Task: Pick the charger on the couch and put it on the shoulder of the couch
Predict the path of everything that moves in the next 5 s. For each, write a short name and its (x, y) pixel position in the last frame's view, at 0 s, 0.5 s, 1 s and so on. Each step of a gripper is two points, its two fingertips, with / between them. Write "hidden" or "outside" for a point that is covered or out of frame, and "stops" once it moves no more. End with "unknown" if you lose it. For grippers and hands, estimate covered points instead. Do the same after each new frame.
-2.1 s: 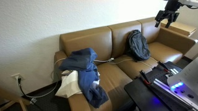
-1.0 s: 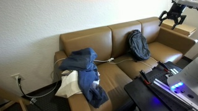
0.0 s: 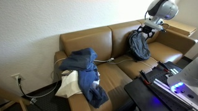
gripper: (145, 40)/(137, 36) (144, 43)/(136, 39) (141, 49)/(133, 46) (136, 54)/(130, 50) (135, 54)/(129, 49) (130, 57)/(125, 52) (128, 61)/(124, 56) (125, 64)/(121, 59) (121, 65)/(117, 60) (121, 64)/(117, 60) (120, 63)/(118, 61)

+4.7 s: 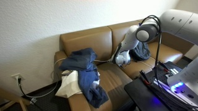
gripper: (121, 64)/(117, 60) (120, 64)/(119, 62) (121, 65)/(118, 62) (120, 67)/(116, 63) (120, 66)/(115, 62) (119, 66)/(116, 62) (119, 66)/(116, 62) (120, 64)/(118, 60) (120, 61)/(118, 56) (119, 61)/(118, 56) (120, 62)/(119, 57)

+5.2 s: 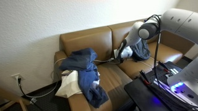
white charger with cable: (111, 60) (111, 60) (111, 60) (111, 60) (111, 60) (111, 60) (111, 60) (110, 60) (109, 59) (100, 61) (94, 60)
gripper: (121, 63)/(120, 58) (122, 64)/(121, 60) (125, 64)/(125, 60) (126, 62)/(126, 60) (127, 61)/(127, 61) (123, 60)/(123, 60) (114, 53)/(114, 53) (113, 50)/(113, 50) (101, 47)/(101, 47) (93, 34)/(93, 34) (89, 35)/(89, 35)

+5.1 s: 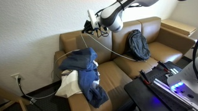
white charger with cable: (92, 59) (80, 57) (68, 55) (63, 44) (54, 38) (45, 32) (42, 30) (46, 33) (50, 37) (56, 43) (57, 42)
gripper: (83, 33)/(83, 33) (59, 5)/(59, 4) outside outside outside outside outside outside outside outside outside

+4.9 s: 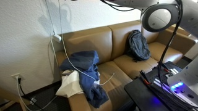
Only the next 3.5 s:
white charger with cable: (58, 43) (54, 42) (57, 48) (64, 54) (64, 55) (63, 57) stops
gripper: outside outside outside (50, 2)/(50, 1) (56, 11)/(56, 10) (77, 36)/(77, 36) (89, 48)/(89, 48) (93, 47)/(93, 46)

